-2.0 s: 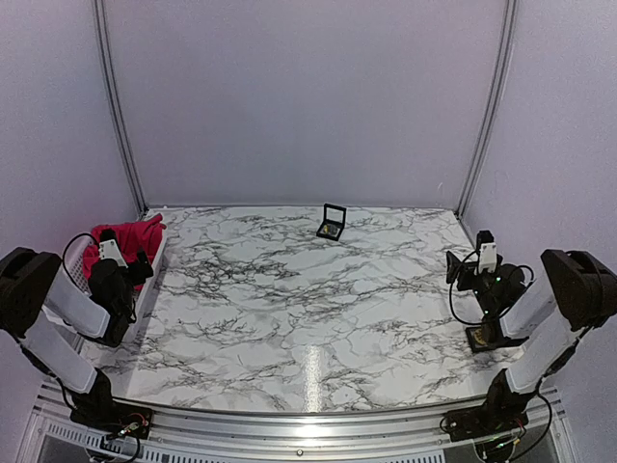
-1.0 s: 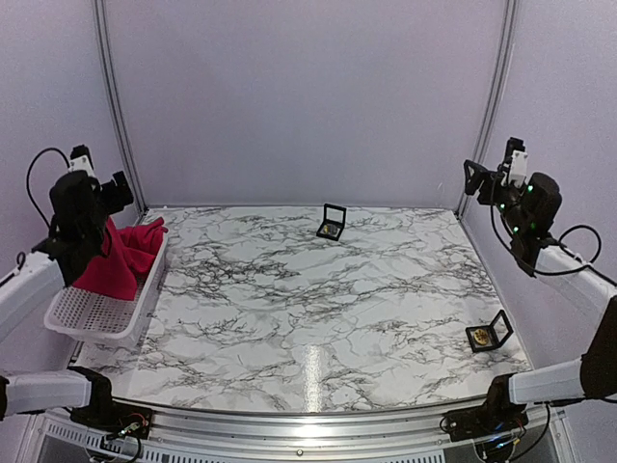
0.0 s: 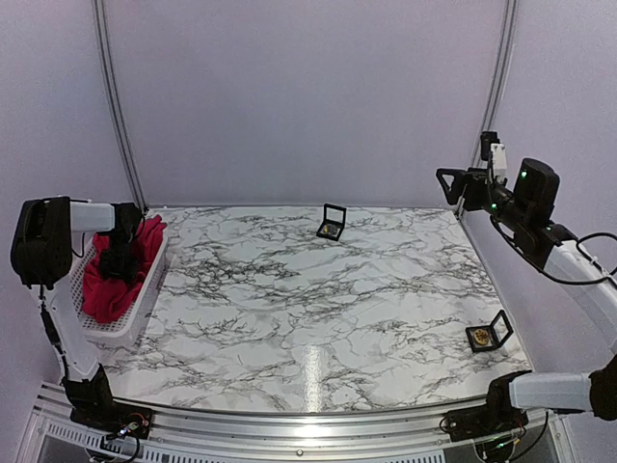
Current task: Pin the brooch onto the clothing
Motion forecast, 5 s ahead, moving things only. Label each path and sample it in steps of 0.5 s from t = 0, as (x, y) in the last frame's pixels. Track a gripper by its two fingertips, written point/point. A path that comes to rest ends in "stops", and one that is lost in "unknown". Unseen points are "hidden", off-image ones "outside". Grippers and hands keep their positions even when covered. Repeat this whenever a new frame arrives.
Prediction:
red T-shirt: (119, 272) (132, 159) (256, 237) (330, 340) (330, 340) (320, 333) (320, 333) (320, 333) (321, 331) (327, 320) (320, 309)
round brooch: (329, 231) (329, 231) (334, 229) (344, 226) stops
robot's left gripper: (111, 281)/(123, 283) (121, 113)/(122, 113) (281, 248)/(284, 251) (257, 262)/(277, 291) (237, 305)/(259, 316) (204, 272)/(232, 281) (196, 245)/(232, 258) (233, 283)/(250, 289) (205, 307)/(222, 312) (197, 273)/(218, 279) (226, 277)/(247, 287)
robot's right gripper: (437, 172)/(466, 171) (440, 166)/(469, 166) (437, 161)/(463, 161) (382, 236)/(406, 229) (394, 294)/(417, 288) (405, 300)/(426, 297) (406, 283)/(428, 279) (360, 244)/(360, 244) (383, 257)/(383, 257) (410, 249)/(410, 249) (408, 231)/(412, 231)

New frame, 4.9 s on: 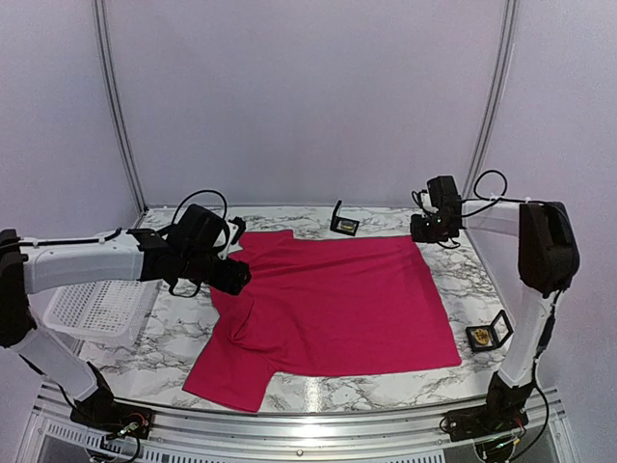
robot's left gripper: (221, 266)/(247, 278) (228, 310)/(244, 318) (210, 323)/(210, 323) (177, 340)/(193, 331) (201, 307)/(224, 306) (162, 280)/(185, 275) (171, 282)/(197, 283) (228, 224)/(244, 227) (243, 233)/(253, 241) (233, 218)/(240, 228) (205, 197)/(223, 215)
robot's right gripper: (412, 236)/(415, 236) (363, 291)/(368, 290) (379, 300)/(382, 300) (380, 298)/(382, 297) (280, 358)/(280, 357) (255, 400)/(255, 400) (302, 413)/(302, 413) (398, 237)/(398, 237) (414, 252)/(414, 252) (417, 255)/(417, 255) (416, 248)/(417, 248)

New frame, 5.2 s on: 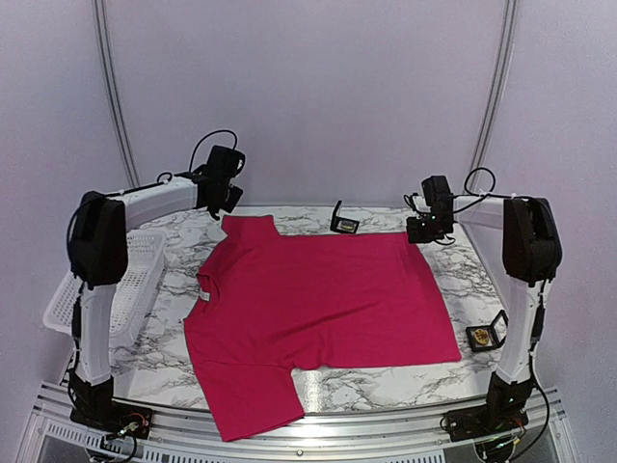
robot's left gripper: (205, 184)/(226, 197) (209, 260)/(224, 264) (190, 278)/(208, 282) (215, 229)/(234, 235) (223, 229)/(239, 238) (219, 224)/(235, 235) (215, 218)/(235, 231) (203, 240)/(223, 246) (190, 317)/(206, 322) (194, 344)/(211, 347) (181, 352)/(207, 357)
robot's right gripper: (413, 238)/(413, 238) (403, 240)/(403, 240) (407, 240)/(407, 240) (414, 223)/(414, 223) (312, 327)/(312, 327) (331, 365)/(331, 365) (332, 344)/(332, 344) (358, 244)/(358, 244) (270, 263)/(270, 263) (255, 281)/(255, 281) (249, 279)/(249, 279)

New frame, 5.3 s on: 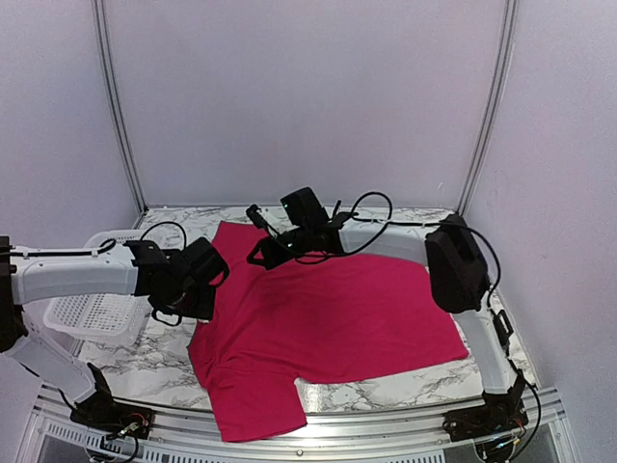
robot's left gripper: (183, 305)/(208, 308) (192, 260)/(212, 265) (196, 259)/(213, 266) (193, 252)/(211, 260) (188, 226)/(221, 237) (201, 232)/(236, 243) (207, 241)/(241, 254) (210, 239)/(243, 253) (209, 242)/(242, 256) stops
robot's right gripper: (250, 260)/(250, 260) (390, 236)/(390, 236) (408, 258)/(408, 258) (410, 254)/(410, 254) (420, 228)/(428, 229) (375, 204)/(392, 204) (342, 210)/(357, 211) (333, 225)/(349, 224) (332, 230)/(348, 225) (335, 228)/(343, 225) (334, 229)/(341, 226)

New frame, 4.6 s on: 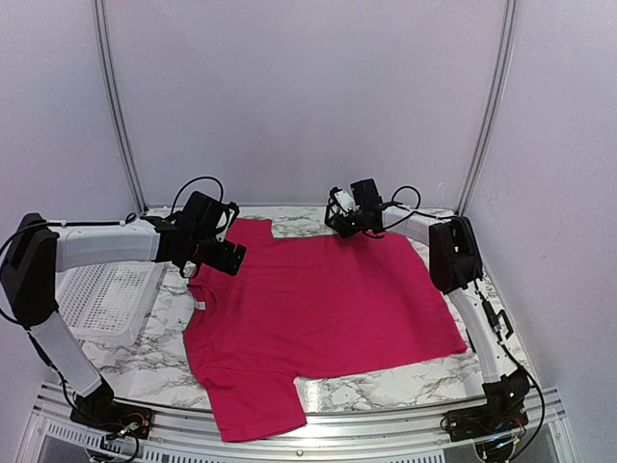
robot's left gripper: (208, 244)/(241, 258) (208, 242)/(240, 258) (207, 242)/(240, 258) (207, 243)/(239, 260) (207, 243)/(239, 260) (206, 244)/(238, 260) (220, 232)/(248, 255) (271, 228)/(274, 269) (293, 249)/(290, 282) (295, 256)/(293, 278) (298, 272)/(298, 272)
robot's right gripper: (334, 229)/(341, 226) (334, 228)/(340, 225) (326, 218)/(340, 212) (332, 228)/(343, 224) (335, 229)/(343, 226) (336, 221)/(345, 218) (340, 221)/(348, 217) (317, 244)/(320, 236) (301, 275)/(302, 263) (299, 280)/(299, 268) (297, 280)/(297, 268)

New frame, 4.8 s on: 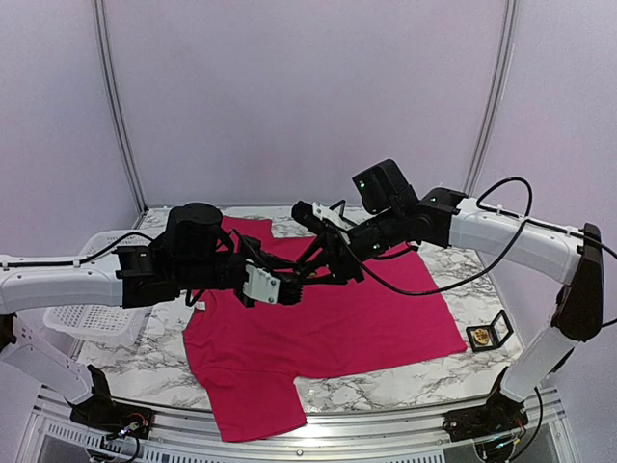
round brooch: (303, 273) (303, 268) (304, 260) (309, 251) (309, 251) (307, 255) (303, 253) (307, 222) (310, 204) stops
robot's left gripper: (298, 266)/(297, 275) (297, 272)/(297, 272) (296, 271)/(296, 271) (302, 255)/(302, 255) (304, 256)/(304, 256) (302, 263)/(302, 263) (300, 265)/(300, 266) (285, 227)/(296, 250) (295, 211)/(303, 230) (307, 216)/(307, 216) (302, 216)/(302, 216)
robot's right gripper: (298, 280)/(298, 269) (298, 280)/(298, 267) (327, 243)/(328, 220) (330, 251)/(327, 234) (321, 255)/(318, 242) (309, 250)/(307, 240) (309, 256)/(309, 255) (311, 231)/(311, 231) (321, 201)/(321, 201) (319, 204)/(319, 204) (311, 214)/(308, 189)

